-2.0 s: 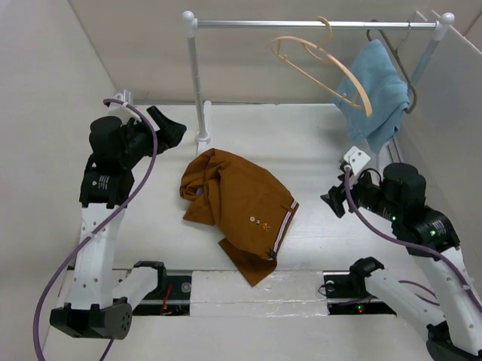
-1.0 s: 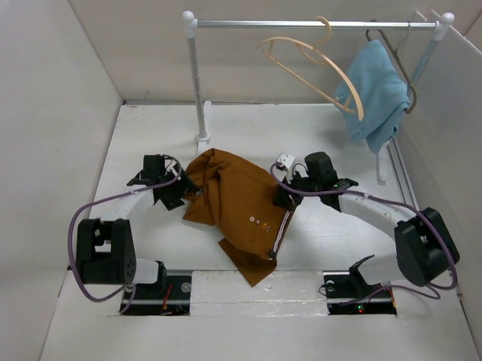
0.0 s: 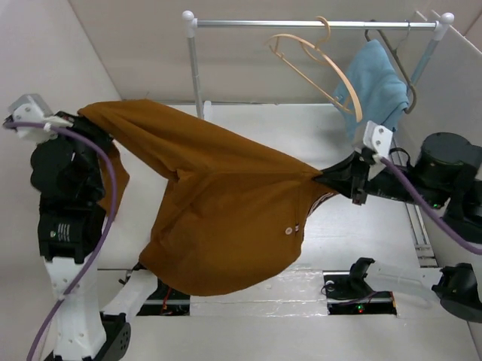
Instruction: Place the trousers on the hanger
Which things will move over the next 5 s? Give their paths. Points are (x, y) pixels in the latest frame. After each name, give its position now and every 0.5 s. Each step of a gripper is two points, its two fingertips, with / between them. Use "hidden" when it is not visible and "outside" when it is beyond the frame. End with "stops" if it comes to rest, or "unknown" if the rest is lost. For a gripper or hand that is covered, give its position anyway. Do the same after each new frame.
brown trousers: (213, 200) (235, 192) (241, 190) (241, 188) (241, 187) (227, 201) (235, 204) (236, 203) (236, 203) (237, 202) (239, 205)
robot's left gripper: (93, 110)/(93, 110) (182, 149)/(201, 144) (161, 192)/(177, 180) (174, 214)/(181, 209) (172, 185)/(172, 185) (99, 128)/(99, 128) (155, 128)/(176, 120) (139, 166)/(153, 153) (155, 174)/(164, 158) (161, 156)/(161, 156) (143, 164)/(143, 164)
robot's right gripper: (313, 170)/(313, 170) (334, 176)/(356, 167) (280, 230)/(288, 210) (291, 227)/(305, 205) (303, 209)/(303, 209) (323, 190)/(323, 190) (325, 166)/(345, 155) (303, 224)/(314, 214) (314, 204)/(335, 203) (317, 204)/(323, 204) (353, 171)/(354, 171)

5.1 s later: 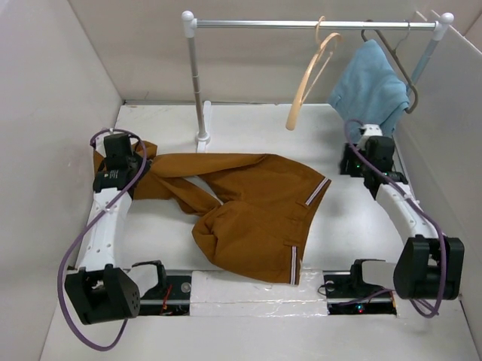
brown trousers: (240, 206) (243, 206) (249, 203) (253, 199) (252, 198) (248, 198) (245, 200) (245, 198) (245, 200) (247, 203) (251, 205)
robot's left gripper: (144, 165)/(144, 165) (145, 168)/(145, 168) (149, 187)/(159, 178) (140, 184)/(152, 171) (139, 174)/(153, 158) (134, 158)/(151, 141) (150, 151)/(150, 151) (127, 137)/(127, 137) (129, 144)/(129, 144) (138, 136)/(138, 136) (160, 132)/(183, 125)
robot's right gripper: (338, 164)/(353, 165) (304, 197)/(317, 196) (335, 183)/(338, 183) (311, 192)/(315, 190) (251, 247)/(259, 223) (288, 247)/(289, 247) (304, 244)/(322, 231) (326, 183)/(348, 182) (326, 188)/(335, 188) (368, 187)/(368, 187) (349, 182)/(355, 182)

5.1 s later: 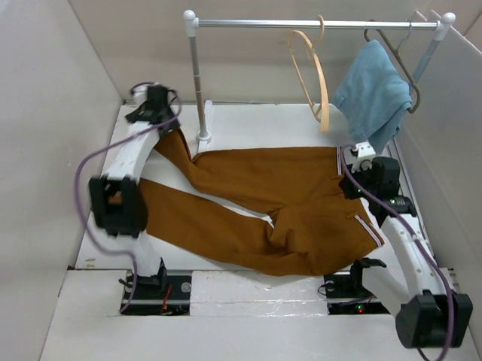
brown trousers: (252, 206) (251, 206) (251, 206) (250, 206) (245, 204) (242, 204) (241, 204) (241, 203) (242, 203) (249, 202) (259, 199)
robot's left gripper: (146, 137)/(166, 127) (127, 194)/(133, 171) (136, 176)/(128, 154) (123, 142)/(123, 142) (99, 130)/(99, 130) (115, 136)/(118, 129) (134, 138)/(145, 124) (167, 140)/(181, 130) (170, 144)/(173, 142) (170, 150)/(171, 150) (155, 168)/(160, 164)
robot's right gripper: (340, 183)/(340, 183) (305, 201)/(318, 191) (294, 216)/(306, 202) (296, 220)/(309, 205) (308, 206)/(324, 192) (325, 187)/(345, 180) (332, 179)/(352, 181) (336, 177)/(356, 181) (337, 179)/(349, 181) (366, 180)/(367, 180) (370, 158)/(389, 163)

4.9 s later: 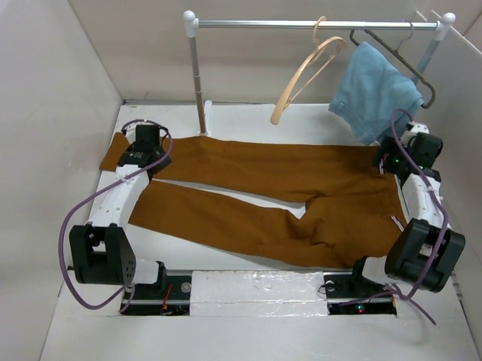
brown trousers: (259, 199) (259, 199) (259, 199) (261, 198) (268, 195) (270, 192) (270, 190) (269, 187) stops
robot's left gripper: (158, 165)/(162, 162) (113, 209)/(113, 209) (113, 226)/(118, 215) (118, 211)/(118, 211) (92, 161)/(92, 161) (103, 131)/(103, 131) (103, 118)/(103, 118) (104, 106)/(104, 106) (105, 108)/(105, 108) (105, 108)/(105, 108) (109, 119)/(109, 119)
robot's right gripper: (373, 157)/(393, 163) (320, 197)/(324, 195) (303, 204)/(310, 197) (305, 208)/(315, 200) (321, 206)/(333, 203) (360, 188)/(374, 189) (389, 211)/(404, 219) (383, 236)/(387, 239) (383, 209)/(398, 215) (392, 230)/(406, 241) (389, 236)/(398, 244)

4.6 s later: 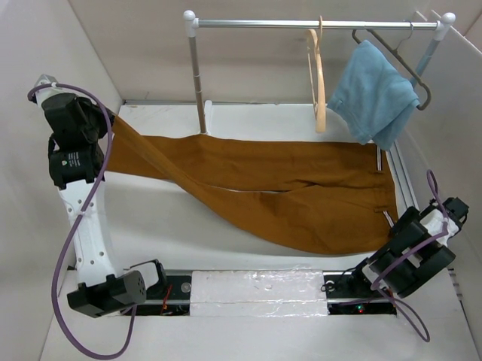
brown trousers: (268, 186) (270, 186) (271, 180) (263, 168) (260, 160) stops
robot's left gripper: (106, 109)/(106, 109) (108, 124)/(108, 124) (95, 126)/(95, 126) (87, 139)/(87, 139) (94, 127)/(94, 127) (101, 139)/(117, 127) (130, 171)/(141, 159) (133, 165)/(142, 155) (132, 156)/(132, 156) (120, 167)/(126, 159) (126, 160)/(129, 156)
robot's right gripper: (390, 233)/(404, 244) (391, 238)/(393, 240) (409, 205)/(411, 205) (400, 160)/(401, 161) (378, 139)/(379, 140) (367, 129)/(380, 139) (387, 151)/(400, 159) (338, 175)/(352, 180) (336, 175)/(350, 179) (331, 170)/(344, 174) (330, 171)/(343, 173)

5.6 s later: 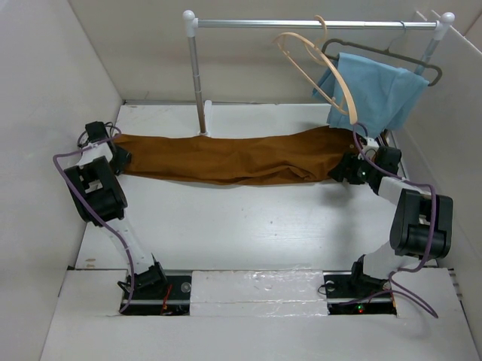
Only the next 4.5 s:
brown trousers: (262, 159) (261, 159) (261, 159) (261, 159) (261, 159) (265, 172) (268, 181) (269, 184) (267, 187) (265, 188)
robot's left gripper: (123, 169)/(127, 163) (124, 161)/(124, 161) (110, 145)/(112, 142) (117, 170)/(127, 159) (136, 174)/(136, 174) (130, 184)/(130, 184) (116, 183)/(117, 182) (191, 147)/(196, 144) (156, 183)/(159, 178) (235, 141)/(235, 141)
robot's right gripper: (328, 172)/(342, 173) (326, 172)/(340, 173) (325, 174)/(338, 175) (331, 169)/(348, 171) (336, 172)/(336, 172) (354, 196)/(354, 196) (352, 200)/(356, 199) (356, 182)/(368, 182) (365, 198)/(371, 200) (382, 190)/(402, 202)

